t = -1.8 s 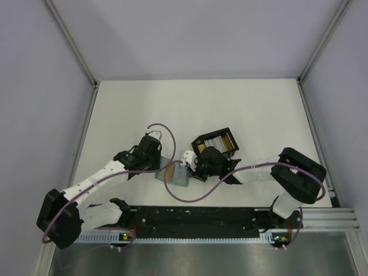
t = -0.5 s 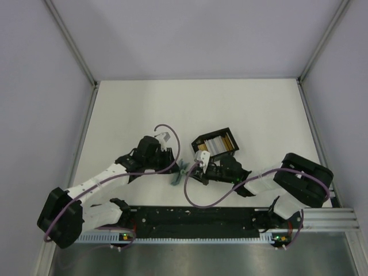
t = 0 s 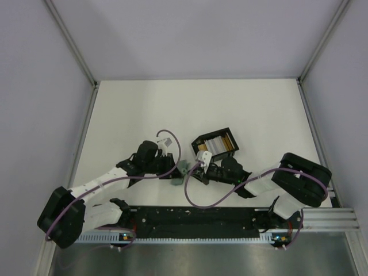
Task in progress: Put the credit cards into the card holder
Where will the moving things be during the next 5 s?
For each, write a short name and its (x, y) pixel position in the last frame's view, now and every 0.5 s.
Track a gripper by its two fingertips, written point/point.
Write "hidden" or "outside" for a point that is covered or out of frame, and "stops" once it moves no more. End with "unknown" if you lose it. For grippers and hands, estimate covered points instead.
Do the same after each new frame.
green card holder wallet: (180, 172) (184, 175) (184, 175) (184, 175) (185, 175) (186, 174) (188, 174) (191, 173) stops
robot's left gripper: (181, 176)/(183, 176) (182, 183)/(182, 183) (179, 178)/(181, 178) (173, 171)/(181, 171) (172, 175)/(180, 174) (176, 176)/(183, 176) (178, 177)/(182, 176) (181, 176)/(185, 176) stops
robot's right gripper: (187, 172)/(187, 172) (190, 178)/(191, 175) (187, 163)/(188, 162) (194, 174)/(195, 173) (197, 174)/(198, 174) (196, 176)/(197, 176) (196, 171)/(197, 171) (196, 172)/(197, 172) (196, 172)/(197, 172) (196, 171)/(196, 171) (195, 169)/(195, 169)

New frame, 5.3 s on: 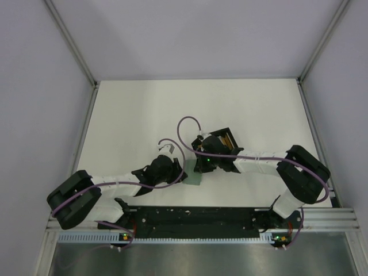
robot's left gripper: (183, 176)/(187, 175) (183, 176)/(187, 176) (178, 174)/(185, 173) (179, 168)/(186, 168) (183, 167)/(188, 167) (184, 167)/(187, 167) (184, 167)/(187, 167) (184, 167)/(187, 167) (184, 167)/(187, 167) (183, 168)/(187, 167) (172, 166)/(188, 166)
robot's right gripper: (195, 170)/(195, 170) (193, 168)/(194, 168) (199, 167)/(199, 167) (199, 166)/(199, 166) (196, 167)/(197, 167) (196, 166)/(196, 166) (195, 165)/(195, 165) (194, 164)/(195, 164) (194, 160)/(195, 160) (196, 168)/(197, 168) (200, 167)/(207, 165)

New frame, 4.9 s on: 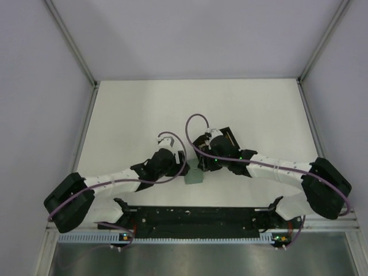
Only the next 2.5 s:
robot's left gripper: (174, 167)/(189, 167) (163, 165)/(181, 164) (153, 163)/(172, 160) (153, 162)/(172, 159) (153, 162)/(172, 159) (149, 156)/(169, 153)
robot's right gripper: (199, 166)/(205, 164) (213, 170)/(225, 169) (238, 156)/(254, 162) (221, 162)/(234, 165) (215, 142)/(229, 145) (249, 133)/(267, 138)

